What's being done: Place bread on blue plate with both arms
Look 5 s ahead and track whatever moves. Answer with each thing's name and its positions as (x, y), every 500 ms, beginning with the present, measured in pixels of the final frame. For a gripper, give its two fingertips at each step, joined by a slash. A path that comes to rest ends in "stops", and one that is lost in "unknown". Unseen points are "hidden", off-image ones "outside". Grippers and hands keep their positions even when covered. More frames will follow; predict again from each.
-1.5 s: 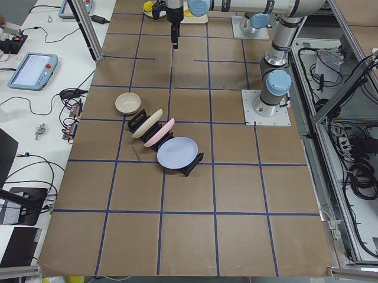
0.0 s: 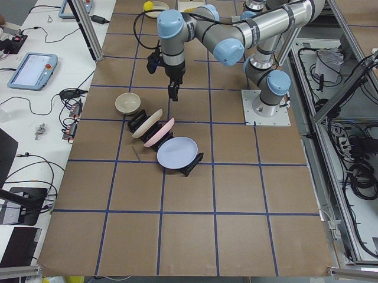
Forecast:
robot's left gripper: (176, 100)/(180, 84) (182, 134)/(188, 116) (179, 158)/(185, 139) (172, 172)/(179, 154) (172, 173)/(179, 155) (171, 171)/(177, 154) (170, 170)/(177, 153) (169, 173)/(176, 157) (170, 173)/(175, 159) (171, 170)/(174, 162) (172, 166)/(172, 166)
robot's right gripper: (192, 1)/outside (195, 7)/outside (194, 11)/(191, 4) (194, 13)/(191, 5) (193, 15)/(190, 8) (193, 17)/(190, 9) (192, 15)/(191, 13) (192, 13)/(192, 12) outside outside outside

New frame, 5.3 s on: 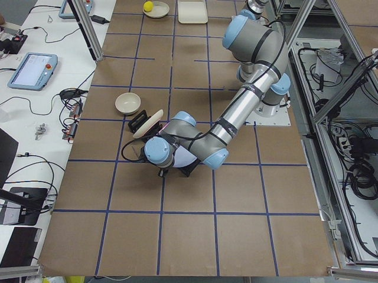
blue plate: (178, 152) (186, 141) (193, 129) (189, 102) (185, 76) (180, 63) (175, 51) (172, 46) (173, 51) (173, 56) (173, 57)
robot's left gripper: (170, 166)/(170, 165) (171, 159)/(171, 158) (178, 144)/(179, 144) (178, 119)/(178, 118) (168, 88)/(169, 88) (168, 63)/(169, 62) (163, 56)/(163, 56) (163, 55)/(163, 55) (165, 60)/(165, 59) (162, 62)/(163, 58) (156, 63)/(160, 51)
robot's right gripper: outside outside outside outside outside outside (193, 1)/(192, 0) (190, 13)/(190, 12) (185, 24)/(185, 23) (185, 31)/(185, 30) (185, 35)/(184, 34)

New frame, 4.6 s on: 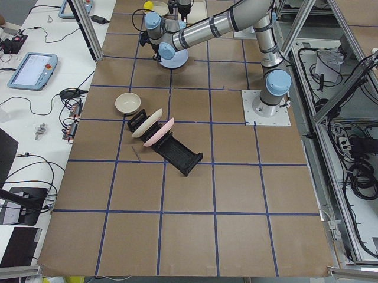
yellow bread: hidden hidden hidden (178, 45) (177, 49) (176, 54) (177, 57) stops
robot's left gripper: (161, 62)/(162, 57) (156, 62)/(160, 50) (157, 55)/(162, 44) (158, 45)/(163, 34) (161, 44)/(166, 34) (162, 44)/(167, 33) stops
robot's right gripper: (185, 31)/(185, 30) (185, 36)/(184, 35) (182, 43)/(182, 42) (176, 47)/(176, 46) (175, 52)/(175, 51) (175, 53)/(175, 51) (175, 55)/(174, 48) (174, 50)/(172, 41) (172, 29)/(172, 19) (174, 8)/outside outside

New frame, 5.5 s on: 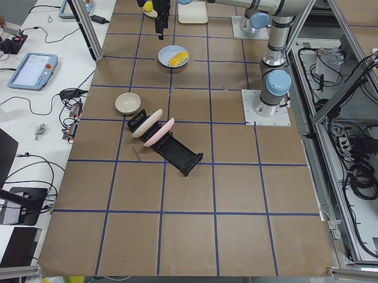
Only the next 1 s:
robot's left gripper: (162, 40)/(166, 30) (167, 39)/(171, 27) (172, 38)/(175, 27)

